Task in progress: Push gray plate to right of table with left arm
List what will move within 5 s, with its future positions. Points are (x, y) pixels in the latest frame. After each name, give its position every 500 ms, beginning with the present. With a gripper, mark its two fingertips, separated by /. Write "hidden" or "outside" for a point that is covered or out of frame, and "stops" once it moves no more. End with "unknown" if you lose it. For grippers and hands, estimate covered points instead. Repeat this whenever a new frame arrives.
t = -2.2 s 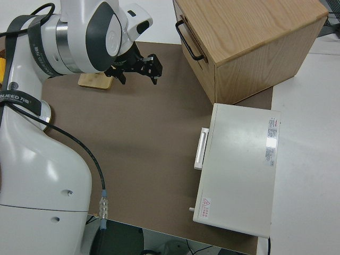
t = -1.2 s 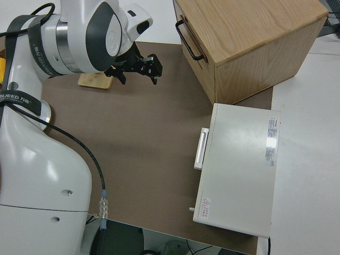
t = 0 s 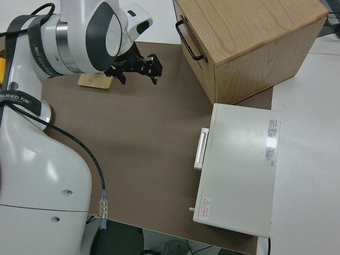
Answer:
gray plate: (32, 116) (32, 116) (32, 116) (32, 116) (32, 116) (32, 117) (33, 119) (38, 122) (50, 127) (62, 131) (75, 137)
left gripper: (20, 104)/(12, 113) (20, 107)/(13, 117) (19, 110)/(14, 120) (19, 113)/(15, 122) (19, 115)/(16, 121) (18, 116)/(17, 120) (19, 118)/(18, 122) (24, 121)/(23, 125) (35, 126)/(34, 129) (47, 130)/(45, 134) (59, 137)/(58, 141)

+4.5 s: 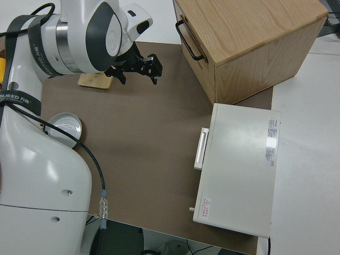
gray plate: (63, 132) (76, 137) (90, 142) (103, 146) (116, 150) (122, 151) (127, 151) (131, 151) stops
left gripper: (47, 130)/(46, 134) (60, 138)/(59, 141) (73, 141)/(73, 146) (87, 144)/(86, 150) (99, 147)/(99, 153) (107, 146)/(104, 152) (114, 146)/(109, 151) (111, 140)/(101, 146) (83, 123)/(65, 132) (35, 94)/(18, 103) (28, 93)/(13, 101)

